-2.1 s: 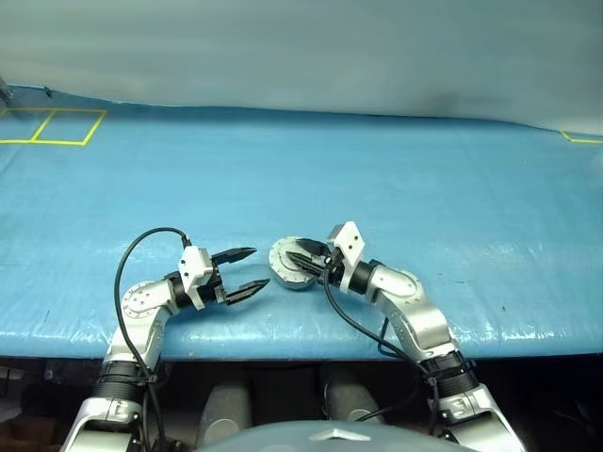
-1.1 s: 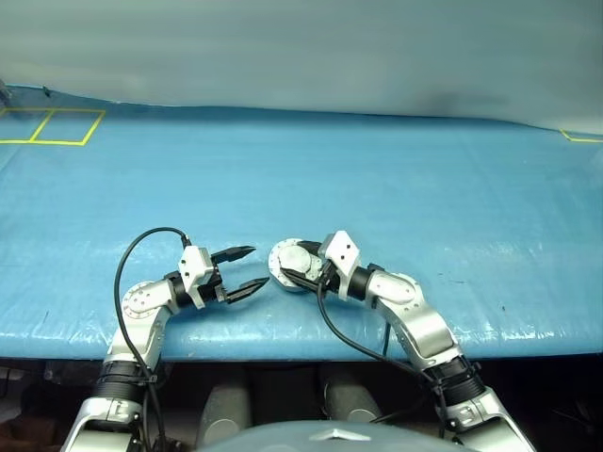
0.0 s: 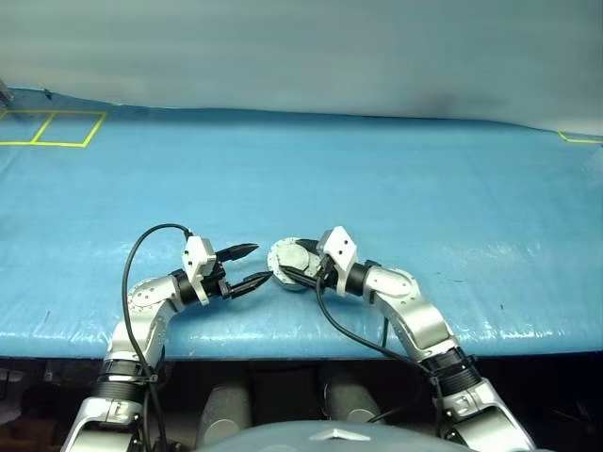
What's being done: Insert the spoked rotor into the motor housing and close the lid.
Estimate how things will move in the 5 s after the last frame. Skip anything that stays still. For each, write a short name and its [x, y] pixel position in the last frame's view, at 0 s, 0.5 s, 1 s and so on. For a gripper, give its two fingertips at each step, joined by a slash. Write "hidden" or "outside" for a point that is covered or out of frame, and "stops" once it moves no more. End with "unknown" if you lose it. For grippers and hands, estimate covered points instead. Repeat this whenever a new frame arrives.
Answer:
left gripper: [259, 246]/[273, 272] [258, 247]/[273, 273] [259, 248]/[273, 273] [260, 248]/[274, 274] [262, 249]/[276, 276] [264, 250]/[276, 279] [263, 252]/[276, 280] [262, 252]/[275, 281] [275, 253]/[277, 256] [281, 256]/[283, 259] [282, 258]/[284, 261]
right gripper: [279, 266]/[295, 242] [283, 268]/[298, 242] [285, 270]/[299, 242] [282, 270]/[296, 242] [282, 271]/[295, 242] [282, 269]/[296, 242] [283, 271]/[296, 243] [285, 272]/[297, 243] [285, 271]/[297, 243] [286, 270]/[300, 243] [297, 255]/[318, 232]

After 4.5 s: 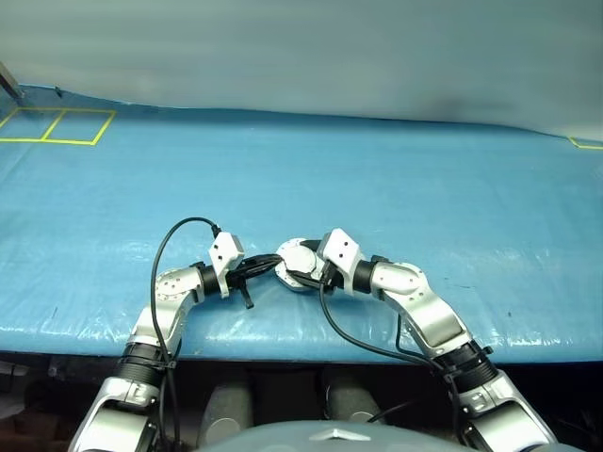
round silver lid: [301, 261] [302, 261] [303, 261] [304, 261] [301, 261] [299, 260] [296, 258] [301, 252] [310, 239] [300, 227] [288, 219]
round metal motor housing: [301, 266] [302, 266] [303, 266] [304, 266] [301, 266] [299, 265] [297, 263] [301, 255] [310, 242] [300, 229] [288, 222]
left gripper: [281, 256]/[283, 259] [282, 258]/[284, 261] [284, 260]/[285, 263] [284, 260]/[285, 263] [283, 259]/[285, 262] [281, 260]/[283, 263] [279, 259]/[280, 262] [275, 251]/[281, 257] [269, 239]/[284, 250] [270, 234]/[278, 237] [270, 230]/[274, 225]
right gripper: [286, 270]/[300, 243] [297, 255]/[318, 232] [308, 240]/[335, 220] [334, 255]/[339, 258] [318, 251]/[322, 257] [314, 256]/[318, 262] [314, 257]/[318, 263] [318, 250]/[321, 257] [327, 234]/[331, 244] [320, 222]/[324, 232] [310, 215]/[315, 226]

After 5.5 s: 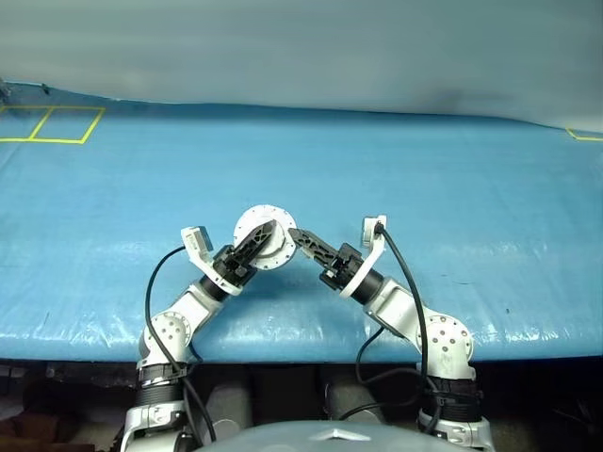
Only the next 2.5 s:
round silver lid: [266, 236] [274, 252] [193, 210] [139, 212] [124, 220] [108, 228]
round metal motor housing: [266, 238] [274, 254] [194, 213] [139, 218] [126, 226] [112, 234]
left gripper: [271, 229]/[275, 220] [278, 246]/[282, 238] [196, 206]/[193, 195] [142, 213]/[138, 199] [216, 218]/[225, 227] [290, 224]/[313, 256]
right gripper: [288, 229]/[293, 237] [290, 226]/[295, 235] [311, 230]/[332, 230] [303, 241]/[324, 237] [323, 236]/[347, 229] [343, 231]/[369, 220]

